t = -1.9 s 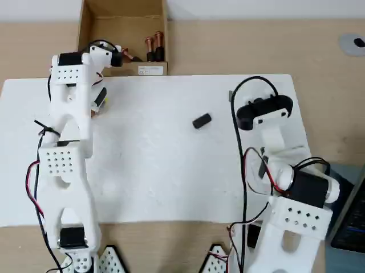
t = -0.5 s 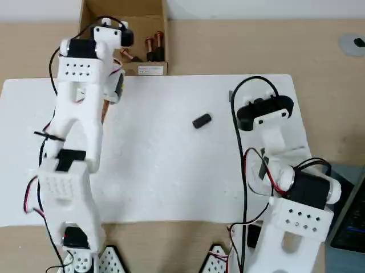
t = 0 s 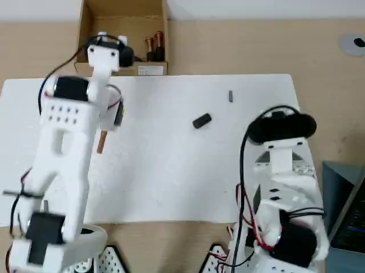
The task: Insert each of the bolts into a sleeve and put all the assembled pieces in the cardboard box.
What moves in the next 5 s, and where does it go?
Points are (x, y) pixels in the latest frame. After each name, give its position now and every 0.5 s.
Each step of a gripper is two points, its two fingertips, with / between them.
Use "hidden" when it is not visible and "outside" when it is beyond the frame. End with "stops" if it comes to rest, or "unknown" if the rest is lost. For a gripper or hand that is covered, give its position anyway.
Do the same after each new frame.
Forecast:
copper bolt: (104, 133) (104, 142) (108, 140) (131, 139) (140, 141) (142, 142) (146, 145) (154, 155) (163, 163) (170, 161) (190, 148)
black sleeve: hidden hidden hidden hidden (167, 159) (163, 162) (162, 162) (162, 163) (164, 163) (169, 159) (189, 147)
left gripper: (103, 117)/(111, 118) (100, 130)/(109, 130) (99, 129)/(108, 126) (118, 131)/(129, 127) (126, 133)/(138, 129) (127, 134)/(141, 129) (130, 136)/(144, 132) (139, 147)/(153, 144) (138, 145)/(155, 145) (121, 137)/(131, 137) (88, 139)/(92, 139)
right gripper: (265, 154)/(277, 153) (251, 152)/(262, 151) (202, 150)/(213, 145) (175, 160)/(184, 153) (165, 163)/(174, 155) (158, 166)/(168, 159) (157, 166)/(167, 159) (157, 167)/(167, 160) (159, 167)/(169, 160) (164, 163)/(174, 156) (185, 144)/(196, 139)

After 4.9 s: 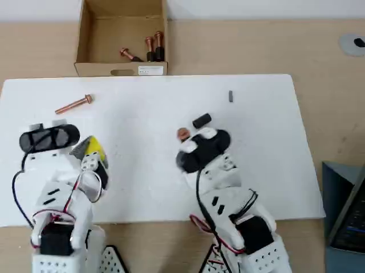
copper bolt: (190, 148) hidden hidden hidden hidden hidden (139, 49) stops
black sleeve: (189, 147) hidden (169, 47) hidden hidden hidden hidden hidden (140, 49) stops
left gripper: (90, 136)/(94, 136) (81, 151)/(85, 150) stops
right gripper: (184, 151)/(195, 145) (191, 119)/(202, 114) (169, 62)/(180, 58) (147, 38)/(157, 34) (140, 40)/(149, 30) (138, 45)/(145, 28) (136, 46)/(143, 19) (143, 47)/(150, 26) (156, 51)/(165, 36) (183, 60)/(195, 48) (199, 86)/(217, 80)

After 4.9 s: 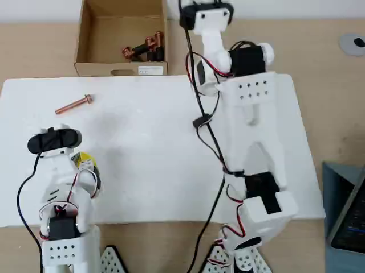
black sleeve: (202, 121) (202, 121) (202, 121) (201, 121) (199, 121) (199, 120) (202, 120) (202, 119) (195, 103) hidden hidden
right gripper: (200, 82)/(217, 76) (196, 103)/(216, 97) (191, 114)/(212, 108) (189, 118)/(210, 112) (188, 118)/(208, 113) (189, 118)/(208, 113) (195, 118)/(209, 115) (197, 118)/(207, 116) (190, 103)/(200, 101) (193, 80)/(204, 79) (224, 105)/(235, 106)

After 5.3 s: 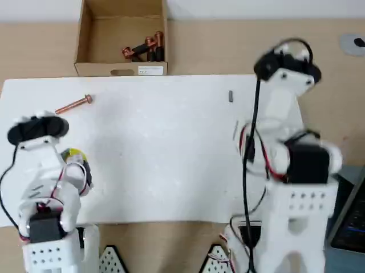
copper bolt: (74, 104) (74, 104) (74, 104) (74, 104) (74, 104) hidden (78, 112) (84, 122) (91, 132) (92, 149) (98, 154)
black sleeve: hidden (250, 152) (249, 163) (250, 163) (250, 163) (250, 163) (250, 163) (249, 163) (248, 164) (241, 162) (233, 159)
left gripper: (68, 150)/(73, 149) (59, 122)/(65, 121) (64, 104)/(71, 104) (65, 98)/(76, 100) (69, 93)/(82, 98) (77, 95)/(90, 102) (83, 100)/(92, 105) (89, 108)/(99, 113) (96, 117)/(105, 122) (93, 134)/(103, 137) (90, 142)/(101, 141)
right gripper: (246, 126)/(257, 129) (245, 154)/(256, 156) (242, 163)/(255, 165) (243, 163)/(255, 165) (243, 163)/(255, 165) (243, 163)/(255, 165) (243, 163)/(255, 165) (242, 163)/(255, 165) (241, 163)/(254, 165) (234, 161)/(247, 162) (211, 156)/(224, 153)

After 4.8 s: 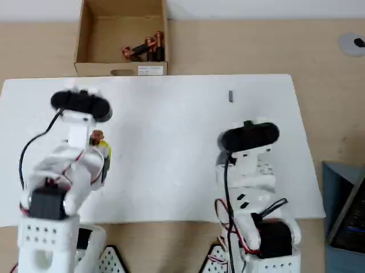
copper bolt: (97, 152) (100, 156) (99, 142) (119, 139) (133, 141) (134, 142) (136, 143) (136, 142) (135, 141) (132, 137) (136, 140)
black sleeve: (233, 159) hidden hidden (163, 162) (161, 162) (159, 162) (156, 163) (154, 163) stops
left gripper: (92, 140)/(103, 141) (87, 145)/(98, 141) (83, 134)/(95, 128) (102, 132)/(116, 125) (117, 132)/(130, 126) (119, 132)/(132, 127) (121, 132)/(134, 127) (121, 130)/(134, 126) (120, 128)/(133, 124) (116, 125)/(129, 119) (122, 127)/(135, 123)
right gripper: (226, 159)/(238, 158) (190, 151)/(201, 146) (175, 155)/(185, 149) (161, 162)/(172, 155) (155, 166)/(165, 158) (152, 166)/(163, 159) (149, 167)/(160, 159) stops

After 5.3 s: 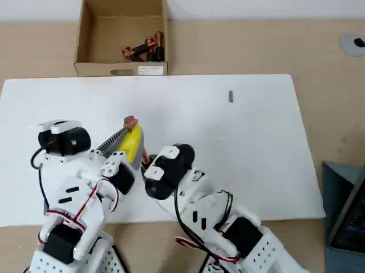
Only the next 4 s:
copper bolt: (139, 142) (144, 153) (149, 167) (159, 167) (170, 159) hidden (195, 75) hidden hidden
black sleeve: (152, 163) (153, 164) (154, 164) (157, 164) (169, 158) hidden (194, 74) hidden hidden
left gripper: (126, 129)/(138, 125) (130, 141)/(143, 139) (133, 158)/(148, 156) (129, 151)/(151, 152) (81, 136)/(86, 136) (84, 154)/(89, 154) (91, 166)/(96, 166) stops
right gripper: (146, 167)/(157, 159) (147, 167)/(158, 159) (148, 168)/(159, 160) (151, 168)/(161, 160) (163, 162)/(174, 155) (193, 139)/(204, 134) (194, 98)/(205, 93) (176, 59)/(187, 55) (159, 36)/(169, 31)

